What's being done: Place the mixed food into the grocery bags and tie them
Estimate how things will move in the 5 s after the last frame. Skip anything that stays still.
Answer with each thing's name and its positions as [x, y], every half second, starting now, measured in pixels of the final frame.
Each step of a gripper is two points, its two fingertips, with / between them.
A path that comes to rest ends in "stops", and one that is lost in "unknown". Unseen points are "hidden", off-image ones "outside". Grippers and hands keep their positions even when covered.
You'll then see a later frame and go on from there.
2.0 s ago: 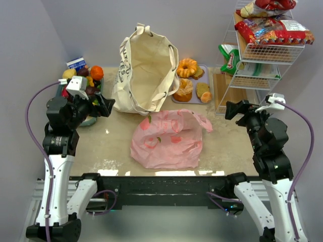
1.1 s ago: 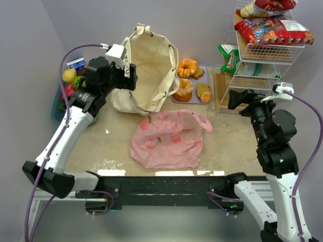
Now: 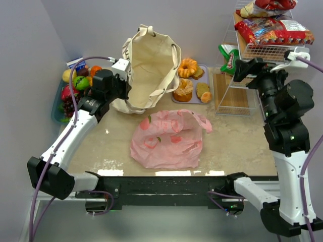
red, white and yellow chip bag: [266, 6] [266, 6] [266, 6] [266, 6] [266, 6] [265, 7] [263, 7] [263, 7] [261, 6] [248, 4] [211, 21]
robot's left gripper: [130, 87]/[130, 87] [131, 87]/[131, 87] [131, 87]/[131, 87] [130, 87]/[130, 87] [131, 88]/[131, 88] [132, 88]/[132, 88] [134, 89]/[134, 89] [135, 89]/[135, 89] [135, 89]/[135, 89] [137, 90]/[137, 90] [138, 90]/[138, 90]
robot's right gripper: [237, 59]/[261, 62] [232, 38]/[257, 40] [232, 29]/[257, 30] [250, 22]/[276, 23] [279, 1]/[306, 6] [259, 6]/[282, 8] [259, 3]/[281, 6] [255, 2]/[275, 6] [263, 1]/[266, 2] outside outside

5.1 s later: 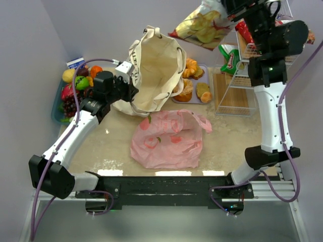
red, white and yellow chip bag: [205, 24] [154, 53] [162, 73] [159, 73] [148, 71] [148, 90] [148, 93] stops
robot's left gripper: [138, 90]/[138, 90] [138, 91]/[138, 91] [138, 91]/[138, 91] [137, 89]/[137, 89] [134, 88]/[134, 88] [130, 87]/[130, 87] stops
robot's right gripper: outside [160, 38]/[160, 38] [164, 57]/[164, 57] [151, 53]/[151, 53] [142, 63]/[142, 63] [147, 79]/[150, 78] [147, 76]/[164, 69] [180, 49]/[204, 44] [268, 23]/[298, 30] [258, 34]/[285, 39] [265, 37]/[281, 41]

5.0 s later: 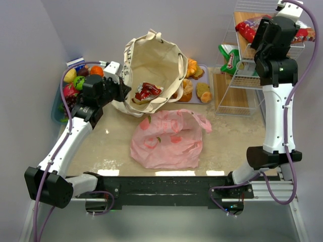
red, white and yellow chip bag: [147, 93] [147, 93] [147, 93] [147, 93] [148, 94] [153, 93] hidden hidden [155, 88] stops
red cookie bag: [275, 30] [276, 28] [248, 20] [193, 31] [152, 73] [156, 74] [143, 93] [143, 97] [144, 100] stops
robot's right gripper: [265, 37]/[281, 41] [276, 29]/[276, 29] outside [184, 14]/[184, 14] [158, 49]/[158, 49] [148, 54]/[148, 54] [134, 83]/[134, 83] [139, 85]/[154, 78] [183, 58]/[204, 53] [203, 68]/[222, 64] [218, 63]/[236, 60]

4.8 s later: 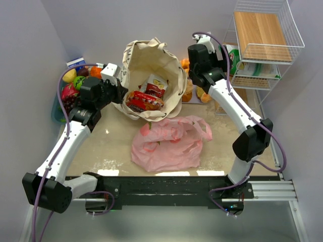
red, white and yellow chip bag: [153, 87] [153, 87] [153, 87] [153, 87] [152, 86] [151, 88] [151, 89] [150, 90] [150, 92] stops
green and white chip bag: [247, 63] [247, 63] [247, 63] [235, 60] [188, 51] [166, 59] [154, 65] [151, 69] [148, 73] [148, 75] [148, 77]
robot's right gripper: [214, 64]/[232, 61] [221, 63]/[239, 60] [225, 62]/[235, 61] [215, 59]/[215, 59] [195, 49]/[195, 49] [173, 54]/[173, 54] [155, 62]/[155, 62] [145, 75]/[145, 75] [135, 81]/[151, 73] [158, 99]/[173, 96] [159, 108]/[173, 109]

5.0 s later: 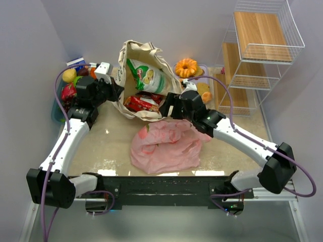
cream canvas tote bag: [146, 81] [146, 82] [145, 80] [141, 74] [139, 74] [138, 68] [136, 66] [134, 66] [133, 69] stops
red, white and yellow chip bag: [150, 94] [150, 94] [149, 93] [146, 89] hidden hidden hidden hidden hidden [133, 78] [133, 78]
red cookie bag: [142, 104] [142, 104] [140, 102] [134, 95] hidden hidden hidden hidden [115, 72] stops
green and white chip bag: [148, 77] [149, 78] [148, 77] [145, 73] [144, 65] [143, 59] [140, 56] [139, 55] [141, 59] [142, 62] [142, 62]
robot's left gripper: [123, 87]/[123, 87] [123, 87]/[123, 87] [123, 87]/[123, 87] [117, 83]/[117, 83] [107, 60]/[107, 60] [110, 48]/[110, 48] [109, 42]/[109, 42] [102, 37]/[111, 38] [87, 39]/[105, 42] [102, 45]/[122, 50] [148, 109]/[163, 119]
robot's right gripper: [160, 109]/[173, 110] [162, 106]/[175, 108] [162, 111]/[174, 114] [156, 102]/[156, 102] [147, 70]/[147, 70] [144, 60]/[144, 60] [136, 64]/[136, 64] [126, 68]/[132, 67] [139, 73]/[154, 64] [167, 110]/[182, 103] [182, 119]/[199, 114]

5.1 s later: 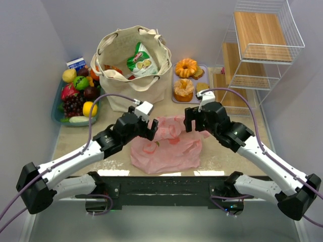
pink plastic bag: [168, 144] [168, 145] [168, 140] [165, 131] [162, 131] [160, 132] [160, 132] [162, 129] [163, 125] [156, 124] [147, 124]
robot's left gripper: [143, 118]/[157, 127] [139, 134]/[154, 141] [147, 139]/[148, 139] [143, 110]/[153, 115] [140, 116]/[153, 124] [169, 134]/[179, 146] [178, 143]/[185, 154] [177, 142]/[177, 142] [144, 125]/[144, 125] [128, 119]/[128, 119] [130, 120]/[130, 120]
robot's right gripper: [184, 121]/[201, 117] [183, 126]/[196, 122] [188, 125]/[193, 124] [187, 124]/[187, 124] [180, 123]/[180, 123] [183, 122]/[183, 122] [184, 122]/[184, 122] [189, 121]/[189, 121] [196, 120]/[196, 120] [185, 123]/[197, 120] [177, 90]/[193, 88]

